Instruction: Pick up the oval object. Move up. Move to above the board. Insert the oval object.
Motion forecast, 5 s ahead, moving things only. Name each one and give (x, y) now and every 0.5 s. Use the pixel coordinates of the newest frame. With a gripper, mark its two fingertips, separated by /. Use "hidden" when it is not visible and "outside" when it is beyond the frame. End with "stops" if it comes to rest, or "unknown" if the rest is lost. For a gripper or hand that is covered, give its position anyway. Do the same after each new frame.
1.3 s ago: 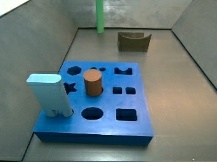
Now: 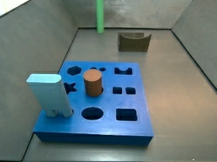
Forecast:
green oval peg: (100, 15) (100, 15) (99, 15) (99, 15) (101, 15) (102, 15) (101, 8) (101, 2) hidden hidden hidden
gripper: outside (108, 3)/(95, 6) (108, 8)/(95, 12) (103, 11)/(98, 13) (105, 10)/(99, 12) (105, 11)/(99, 12) (105, 1)/(99, 3) outside outside outside outside

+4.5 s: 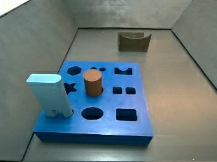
green oval peg: hidden hidden hidden (98, 1) (99, 2) (98, 5) (97, 15) (98, 32) (95, 56) (84, 83) (92, 85)
gripper: outside outside outside outside outside outside outside (114, 11)/(85, 9) (108, 58)/(83, 53) (97, 85)/(75, 79) (99, 82)/(78, 77)

